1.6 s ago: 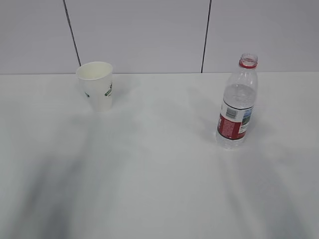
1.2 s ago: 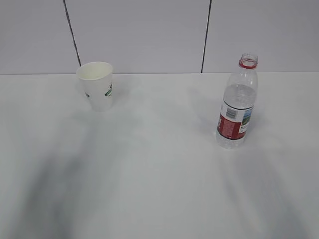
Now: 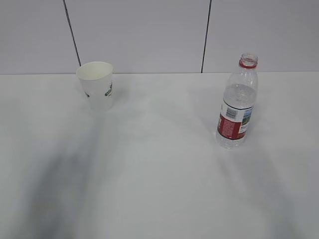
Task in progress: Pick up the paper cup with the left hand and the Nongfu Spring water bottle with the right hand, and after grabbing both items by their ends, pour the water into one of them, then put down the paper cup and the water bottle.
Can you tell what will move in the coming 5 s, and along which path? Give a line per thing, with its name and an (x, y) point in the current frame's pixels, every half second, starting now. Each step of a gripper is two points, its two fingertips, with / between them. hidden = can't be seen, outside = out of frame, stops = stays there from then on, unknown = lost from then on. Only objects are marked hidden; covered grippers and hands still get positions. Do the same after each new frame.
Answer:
robot's left gripper: outside outside/(7, 46) outside/(23, 57) (13, 61)/(35, 63) (34, 70)/(54, 73) (45, 80)/(64, 85) (46, 96)/(65, 101) (48, 111)/(66, 116) (49, 124)/(66, 130) (53, 126)/(70, 133) (54, 127)/(71, 134)
robot's right gripper: outside outside (300, 34)/outside (287, 69)/(317, 63) (275, 96)/(303, 91) (261, 110)/(286, 106) (255, 124)/(279, 121) (248, 129)/(271, 124) (248, 129)/(271, 124) (241, 135)/(264, 131) (232, 131)/(256, 125)

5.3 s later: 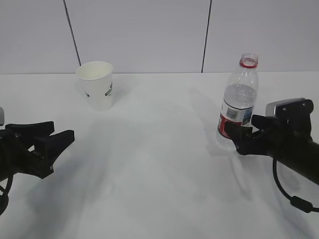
clear water bottle with red label: (238, 104) (238, 104) (239, 103) (239, 103) (239, 103) (246, 103) (253, 104) (274, 99) (287, 104) (298, 111) (306, 101)
robot's right gripper: (227, 126)/(251, 120) (223, 121)/(246, 115) (221, 115)/(244, 109) (221, 116)/(240, 110) (222, 115)/(237, 111) (222, 115)/(238, 111) (235, 114)/(252, 111) (253, 109)/(272, 108) (272, 117)/(294, 116) (279, 126)/(300, 126) (284, 112)/(306, 112)

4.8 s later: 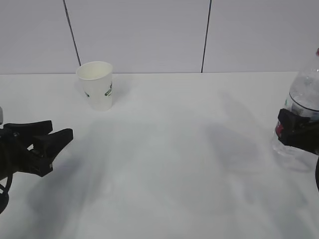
clear water bottle with red label: (306, 101) (306, 101) (306, 100) (304, 100) (303, 99) (301, 100) stops
robot's left gripper: (52, 126)/(70, 133) (41, 122)/(60, 126) (40, 123)/(59, 127) (33, 119)/(60, 123) (42, 120)/(68, 123) (58, 117)/(82, 121) (66, 111)/(89, 116) (73, 110)/(96, 114) (77, 104)/(101, 109) (81, 96)/(104, 102) (83, 90)/(105, 96)

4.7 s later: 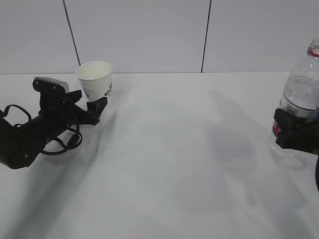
robot's left gripper: (82, 94)/(104, 100) (82, 89)/(105, 95) (81, 90)/(104, 95) (83, 98)/(105, 103) (85, 91)/(106, 96) (89, 92)/(110, 97) (89, 89)/(110, 95) (90, 87)/(109, 92) stops

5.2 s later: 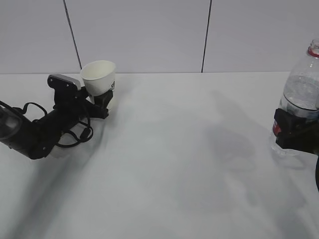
white paper cup: (100, 85) (100, 88) (97, 93) (103, 95) (110, 98) (121, 107) (160, 123) (181, 132) (188, 131) (196, 131) (204, 136)
clear water bottle with red label: (300, 100) (300, 100) (300, 100) (300, 100) (301, 100) (302, 100) (302, 100) (302, 100) (302, 103) (303, 105) (308, 103)
robot's left gripper: (94, 89)/(110, 93) (94, 93)/(110, 98) (91, 97)/(107, 102) (95, 97)/(110, 104) (101, 98)/(115, 107) (117, 108)/(128, 119) (153, 123)/(163, 138) (173, 132)/(184, 150) (188, 132)/(199, 150) (186, 130)/(198, 148) (192, 135)/(204, 153)
robot's right gripper: (279, 113)/(302, 111) (279, 113)/(302, 111) (279, 113)/(302, 111) (280, 113)/(302, 111) (281, 113)/(304, 111) (281, 113)/(304, 111) (281, 113)/(304, 111) (281, 113)/(304, 111) (281, 113)/(304, 111) (283, 119)/(305, 117) (287, 116)/(310, 115)

